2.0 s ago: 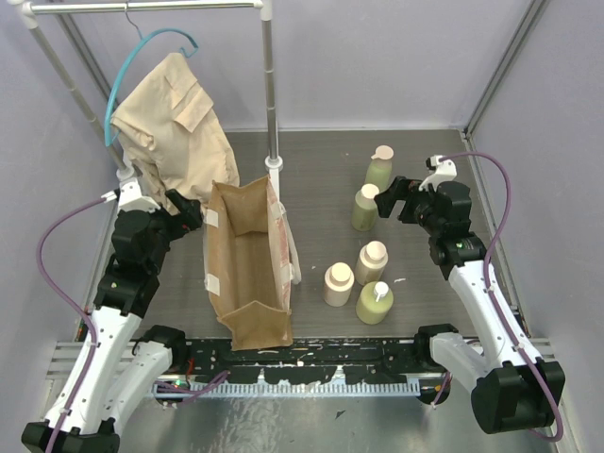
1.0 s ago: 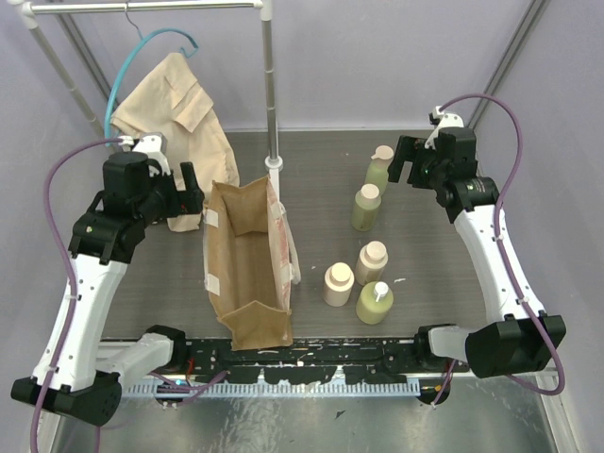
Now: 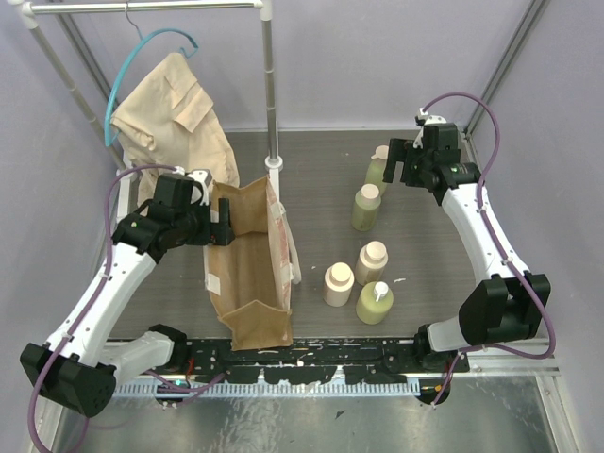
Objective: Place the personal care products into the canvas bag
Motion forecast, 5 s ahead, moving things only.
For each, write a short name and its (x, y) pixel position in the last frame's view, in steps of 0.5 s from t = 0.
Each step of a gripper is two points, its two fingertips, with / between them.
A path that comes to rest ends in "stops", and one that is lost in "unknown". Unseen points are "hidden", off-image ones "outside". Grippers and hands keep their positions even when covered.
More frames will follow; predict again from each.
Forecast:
green bottle with beige pump: (379, 171) (379, 171) (379, 171) (379, 171) (375, 168) (373, 167) (373, 167) (371, 166) (368, 165) (365, 164) (367, 174)
left gripper: (225, 201)/(230, 237) (216, 215)/(221, 236) (216, 226)/(219, 236) stops
right gripper: (387, 181)/(405, 184) (385, 182)/(403, 185) (387, 173)/(405, 175) (380, 163)/(398, 164) (373, 153)/(390, 152) (370, 156)/(387, 151) (368, 162)/(386, 153) (365, 168)/(382, 159) (362, 169)/(378, 160) (364, 170)/(376, 163) (366, 181)/(381, 173)

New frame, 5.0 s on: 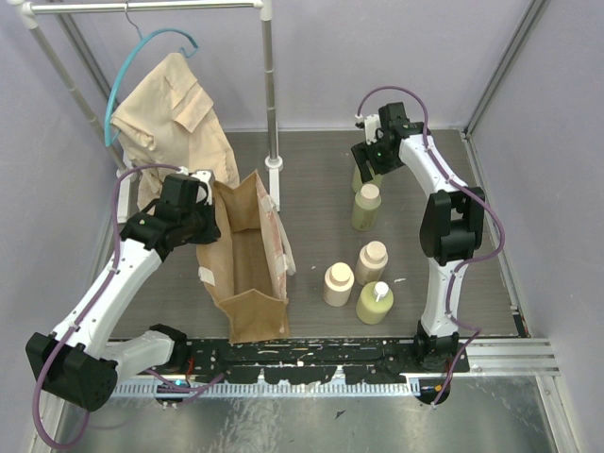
green bottle with beige pump: (367, 174) (368, 173) (368, 172) (367, 172) (371, 171) (329, 171) (278, 198) (247, 198) (244, 214) (245, 230) (247, 233)
left gripper: (216, 229)/(219, 236) (216, 229)/(219, 236) (217, 229)/(220, 236) (217, 229)/(220, 236) (217, 229)/(220, 236) (219, 230)/(222, 237) (222, 230)/(224, 237) (223, 230)/(226, 237) (220, 238)/(223, 244) (218, 242)/(221, 248) (216, 242)/(219, 248)
right gripper: (366, 181)/(381, 173) (363, 177)/(379, 170) (361, 173)/(377, 167) (362, 173)/(376, 169) (366, 171)/(380, 167) (333, 177)/(351, 172) (288, 207)/(306, 200) (258, 205)/(276, 198) (249, 219)/(265, 212) (245, 234)/(258, 226) (246, 237)/(259, 229)

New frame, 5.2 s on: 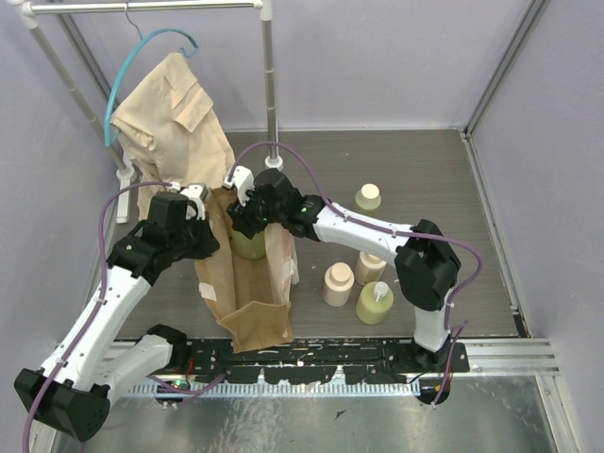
green bottle with cream cap: (365, 208) (365, 208) (365, 208) (365, 208) (365, 208) (365, 208) (365, 208) (365, 205) (349, 191) (300, 185) (257, 221)
right gripper: (247, 237)/(260, 229) (249, 241)/(261, 232) (264, 228)/(280, 217) (309, 194)/(329, 189) (346, 192)/(364, 188) (350, 196)/(369, 192) (352, 205)/(370, 198) (354, 202)/(370, 196) (347, 193)/(365, 187) (317, 198)/(337, 191) (269, 230)/(287, 220)

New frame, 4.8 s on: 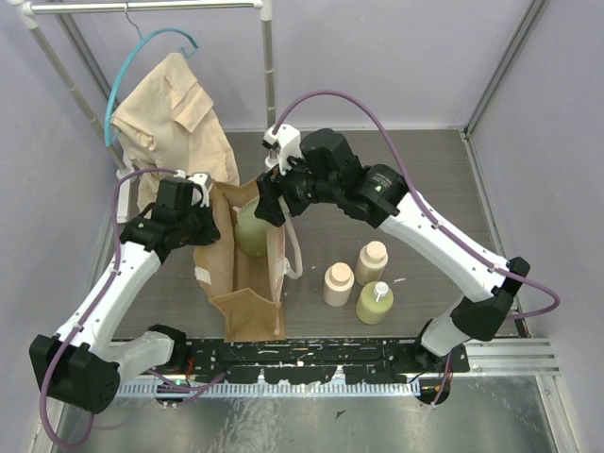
green bottle with cream cap: (259, 213) (255, 238) (257, 244) (259, 246) stops
right gripper: (277, 225)/(297, 214) (250, 242)/(266, 233) (245, 247)/(260, 237) (244, 249)/(258, 239) (247, 251)/(261, 242) (247, 253)/(261, 244) (249, 237)/(265, 226) (302, 219)/(323, 215) (363, 236)/(382, 235) (361, 256)/(379, 253) (354, 264)/(372, 260)

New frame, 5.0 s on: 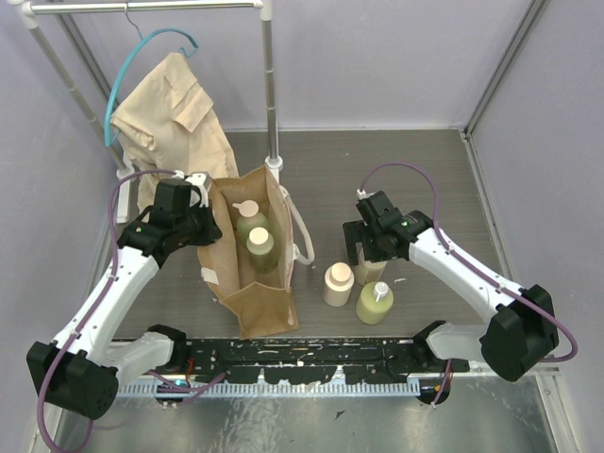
beige capped bottle: (371, 263) (371, 263) (372, 261) (351, 183) (295, 192) (274, 233) (259, 255) (263, 265) (266, 268) stops
right gripper: (354, 264)/(372, 260) (356, 264)/(371, 260) (359, 261)/(373, 258) (345, 194)/(364, 191) (294, 207)/(313, 200) (271, 245)/(286, 235) (253, 262)/(268, 250) (250, 271)/(263, 260) (252, 273)/(265, 261) (251, 271)/(266, 258) (268, 263)/(285, 251)

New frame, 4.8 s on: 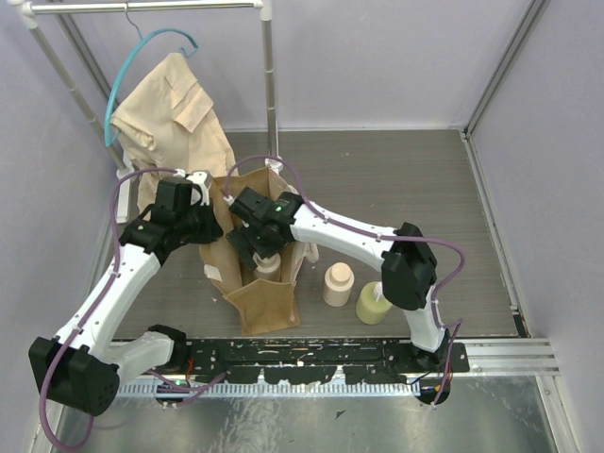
beige capped bottle: (338, 284) (338, 284) (338, 284) (338, 284) (337, 285) (342, 281) (318, 246) (283, 233) (268, 269) (270, 275) (267, 274)
right gripper: (250, 270)/(266, 257) (290, 255)/(308, 245) (322, 267)/(341, 259) (327, 289)/(344, 281) (327, 294)/(342, 286) (331, 293)/(345, 286) (305, 260)/(321, 253) (272, 249)/(288, 239) (264, 286)/(279, 275) (268, 292)/(283, 280) (262, 288)/(276, 276)

